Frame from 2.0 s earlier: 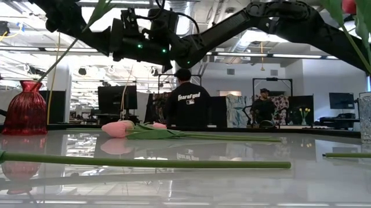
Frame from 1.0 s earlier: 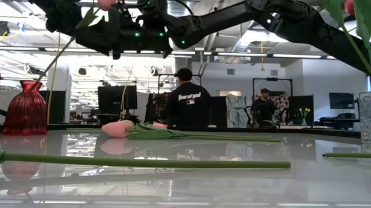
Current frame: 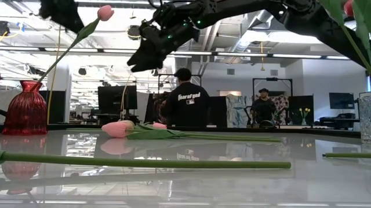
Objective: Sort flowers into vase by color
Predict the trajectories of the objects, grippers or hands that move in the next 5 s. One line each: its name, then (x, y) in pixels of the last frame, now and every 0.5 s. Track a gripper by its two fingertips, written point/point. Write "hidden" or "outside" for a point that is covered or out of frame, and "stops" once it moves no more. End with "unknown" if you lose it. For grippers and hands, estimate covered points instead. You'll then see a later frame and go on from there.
robot's left gripper: (82, 37)/(87, 36) (97, 47)/(101, 49) (101, 84)/(105, 83) (112, 99)/(114, 99) (117, 99)/(120, 99) (118, 99)/(119, 98) (112, 109)/(113, 108) (106, 118)/(106, 117) (106, 119)/(106, 118) (114, 117)/(114, 118) (113, 121)/(114, 123)
robot's right gripper: (131, 65)/(135, 73) (154, 59)/(156, 70) (177, 61)/(177, 73) (210, 54)/(207, 67) (240, 35)/(236, 47) (235, 25)/(234, 38) (237, 7)/(235, 23) (250, 1)/(244, 18) outside/(250, 17) stops

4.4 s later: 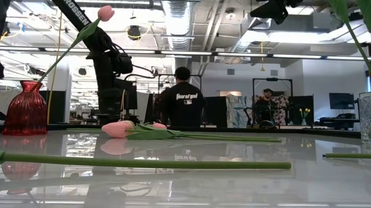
pink tulip: (122, 128) (122, 128) (122, 128) (122, 128) (122, 128) (122, 128) (122, 128) (122, 128) (125, 122) (135, 107) (144, 92)
robot's left gripper: (112, 118)/(113, 119) (110, 122)/(111, 124) (107, 123)/(108, 125) (101, 123)/(101, 125) (106, 116)/(106, 117) (107, 125)/(105, 125) (117, 127)/(119, 129) (125, 124)/(129, 126) (127, 129)/(131, 131) (129, 130)/(129, 130) (150, 94)/(150, 94)
robot's right gripper: outside/(250, 16) outside/(249, 16) outside/(248, 15) outside/(248, 16) (253, 0)/(249, 16) (251, 5)/(247, 20) stops

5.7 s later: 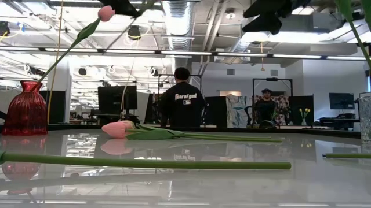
pink tulip: (138, 16) (115, 13) (106, 13) (81, 10) (62, 10) (67, 21) (72, 25) (71, 26) (70, 28) (70, 31) (72, 40)
robot's left gripper: (140, 17)/(140, 17) (121, 6)/(121, 6) (110, 9)/(110, 9) outside outside outside (87, 6)/(87, 6) (81, 9)/(81, 9) (80, 14)/(80, 14) (80, 14)/(80, 14) (81, 17)/(78, 11)
robot's right gripper: (243, 16)/(242, 31) (236, 23)/(236, 37) (236, 23)/(236, 37) (235, 19)/(235, 34) (234, 16)/(233, 31) stops

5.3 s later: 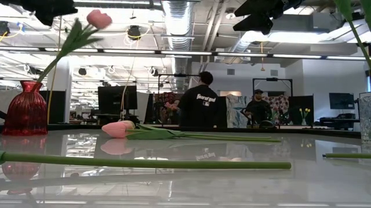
robot's left gripper: (79, 12)/(75, 5) outside outside (107, 2)/outside (114, 3)/outside outside (170, 7)/(171, 0) (177, 9)/(180, 1) (164, 18)/(167, 10) (152, 84)/(155, 81) (142, 110)/(144, 110)
robot's right gripper: (234, 14)/(233, 30) (230, 11)/(229, 27) (211, 22)/(213, 35) (212, 26)/(214, 40) (214, 32)/(214, 44) (232, 37)/(228, 49) (247, 24)/(240, 37) (251, 13)/(241, 27) (256, 13)/(244, 29) (263, 11)/(248, 28) (261, 14)/(247, 30)

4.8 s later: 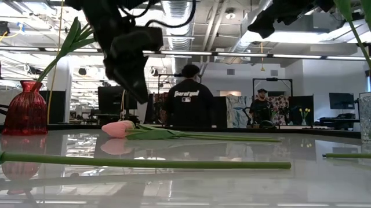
pink tulip: (181, 135) (181, 135) (178, 134) (176, 134) (165, 111) (158, 54) (123, 42) hidden (133, 9) (140, 13) (144, 15)
pink and cream tulip: (183, 132) (183, 132) (181, 132) (180, 132) (174, 133) stops
robot's left gripper: (144, 102)/(147, 101) (141, 115)/(143, 116) (138, 125)/(140, 125) (138, 139)/(139, 141) (131, 112)/(131, 112) (131, 48)/(131, 48) (84, 22)/(84, 22) outside (97, 5)/(97, 5) (105, 8)/(105, 8) (105, 8)/(105, 8)
robot's right gripper: (261, 14)/(247, 30) (261, 14)/(247, 29) (261, 13)/(246, 28) (260, 12)/(246, 28) (257, 13)/(244, 29) (259, 6)/(244, 23) outside/(234, 16) (230, 7)/(222, 24) (203, 7)/(198, 25) (197, 26)/(193, 43) (196, 32)/(195, 40)

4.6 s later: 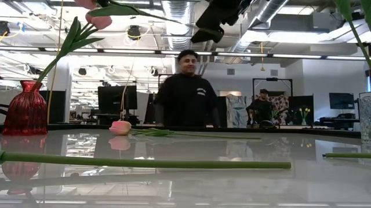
pink tulip: (141, 13) (145, 15) (148, 26) (179, 10) (212, 1) hidden hidden hidden hidden hidden hidden
robot's left gripper: (105, 8)/(105, 8) (105, 8)/(105, 8) (115, 7)/(112, 5) outside outside outside outside outside outside outside outside
robot's right gripper: (197, 26)/(193, 42) (196, 34)/(195, 39) (203, 43)/(203, 44) (217, 34)/(216, 35) outside outside outside outside outside outside outside

